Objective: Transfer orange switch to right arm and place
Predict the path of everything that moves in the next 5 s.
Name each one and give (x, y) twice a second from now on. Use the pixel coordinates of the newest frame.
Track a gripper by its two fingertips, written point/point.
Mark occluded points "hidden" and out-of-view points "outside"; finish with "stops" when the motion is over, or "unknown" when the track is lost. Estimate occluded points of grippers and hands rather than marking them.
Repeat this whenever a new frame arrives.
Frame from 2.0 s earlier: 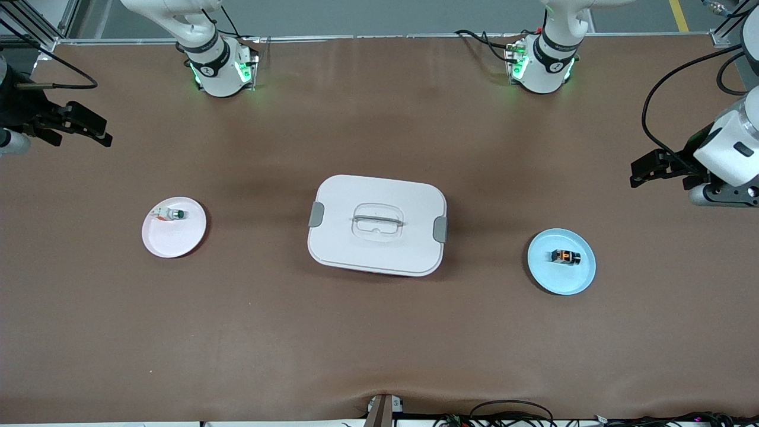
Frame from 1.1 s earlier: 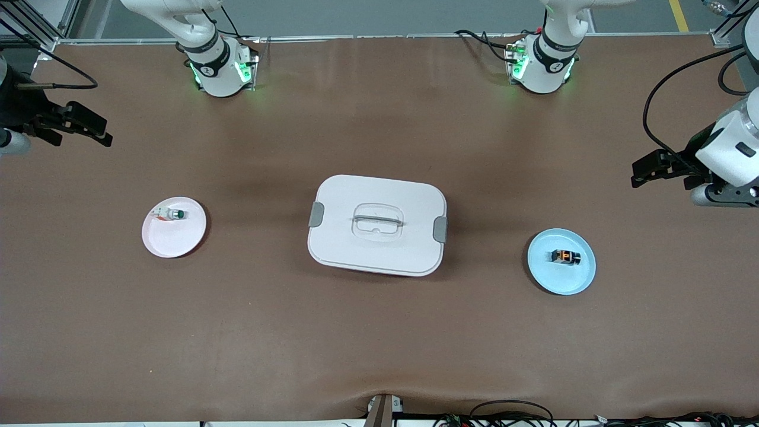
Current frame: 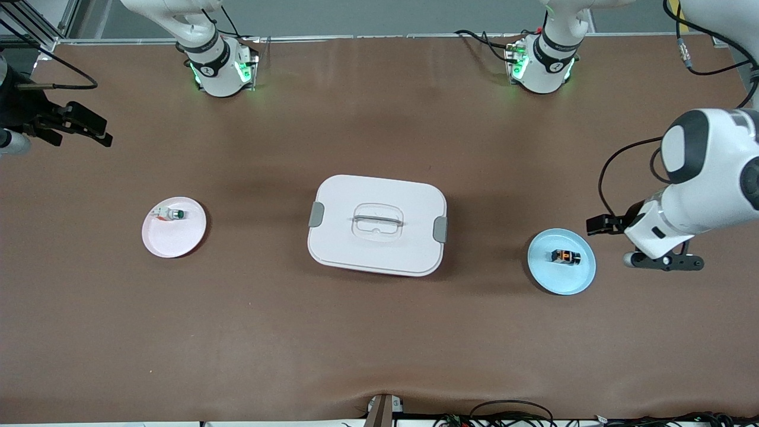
orange and black switch: (566, 256) (566, 256) (566, 256) (566, 256) (566, 256) (565, 256) (564, 255) (563, 254) (566, 255) (585, 238) (604, 215)
robot's left gripper: (591, 231)/(631, 233) (572, 241)/(608, 245) (563, 245)/(598, 249) (557, 249)/(589, 255) (553, 252)/(585, 258) (552, 255)/(583, 260) (552, 255)/(583, 261) (554, 256)/(577, 260) (558, 260)/(582, 264) (578, 242)/(605, 243) (598, 217)/(626, 213)

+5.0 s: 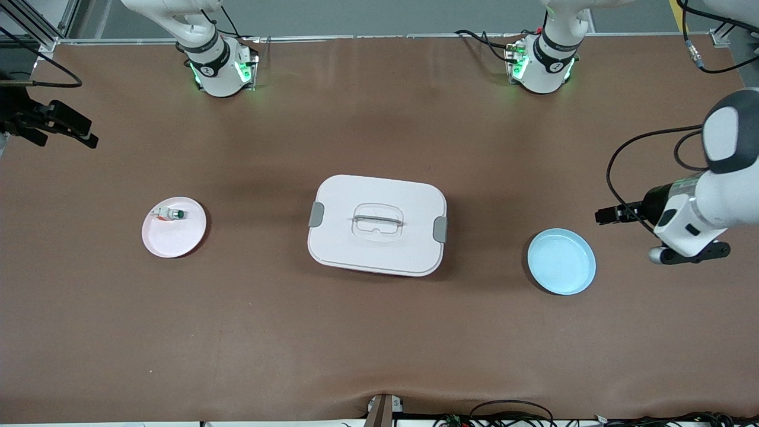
orange and black switch: (605, 216) (574, 188) (518, 171) (443, 163) (369, 157) (325, 170) stops
robot's left gripper: (598, 218)/(626, 214) (573, 198)/(596, 187) (519, 166)/(534, 145) (430, 153)/(439, 124) (361, 171)/(368, 141) (320, 183)/(325, 155) stops
robot's right gripper: (47, 142)/(94, 144) (44, 142)/(92, 144) (54, 155)/(99, 157) (95, 157)/(126, 152) (157, 141)/(179, 131) (226, 145)/(249, 130) (270, 160)/(297, 144) (282, 163)/(311, 146) (294, 173)/(324, 155) (302, 181)/(333, 165) (310, 180)/(341, 164)

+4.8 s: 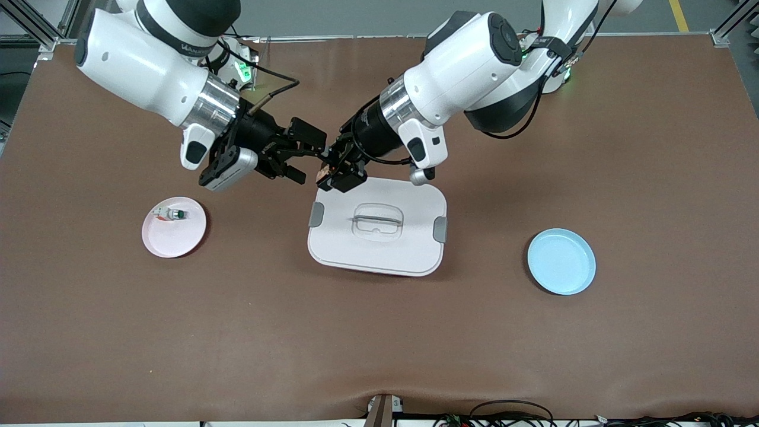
orange and black switch: (324, 174) (324, 174) (324, 174) (324, 174) (322, 177) (316, 190) (309, 202) (280, 212) (231, 224) (197, 223) (174, 223)
robot's left gripper: (321, 186)/(326, 158) (321, 186)/(326, 158) (322, 187)/(327, 159) (322, 187)/(327, 159) (322, 187)/(327, 159) (325, 192)/(331, 154) (353, 208)/(353, 168) (409, 198)/(410, 157) (449, 179)/(463, 141) (489, 164)/(518, 139) (535, 158)/(578, 148)
robot's right gripper: (307, 179)/(338, 163) (310, 182)/(342, 166) (313, 189)/(344, 172) (331, 187)/(346, 179) (331, 187)/(346, 179) (331, 192)/(346, 185) (321, 206)/(336, 196) (277, 223)/(292, 213) (232, 235)/(245, 223) (196, 235)/(206, 221) (175, 235)/(181, 221)

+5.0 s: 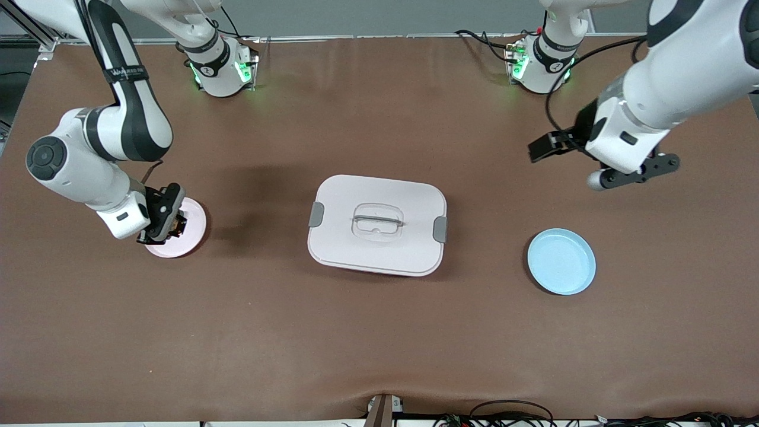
orange and black switch: (174, 223) (158, 225) (161, 228) (166, 230) (172, 233) stops
robot's left gripper: (532, 158)/(574, 147) (609, 157)/(657, 157) (632, 163)/(680, 168) (635, 151)/(684, 154) (648, 154)/(696, 157) (650, 164)/(699, 168) (637, 163)/(686, 170) (636, 163)/(685, 170) (642, 164)/(690, 170) (640, 162)/(690, 166) (648, 150)/(699, 151)
robot's right gripper: (176, 235)/(182, 221) (157, 233)/(162, 220) (160, 235)/(164, 222) (168, 239)/(172, 226) (176, 241)/(180, 229) (180, 243)/(184, 230) (177, 243)/(183, 230) (168, 250)/(180, 223) (173, 251)/(186, 223) (174, 242)/(191, 215) (172, 216)/(202, 202)

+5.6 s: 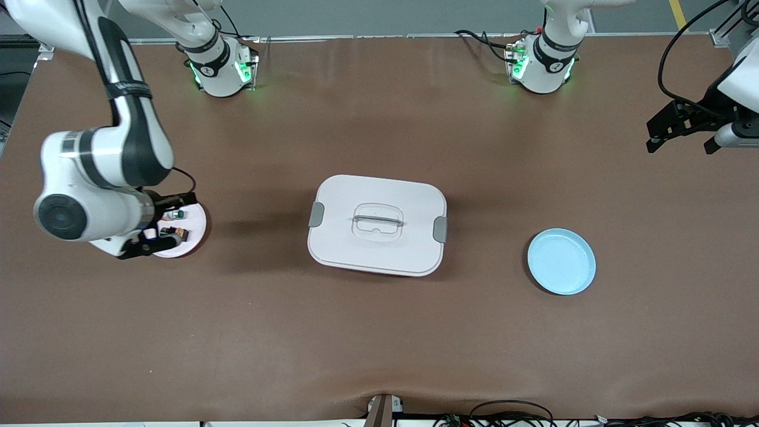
robot's right gripper: (154, 208)/(189, 200) (113, 198)/(152, 194) (99, 191)/(139, 191) (89, 184)/(130, 185) (79, 180)/(121, 182) (77, 171)/(120, 173) (80, 171)/(123, 171) (67, 168)/(112, 168) (61, 164)/(107, 165) (59, 150)/(104, 151) (64, 145)/(109, 145)

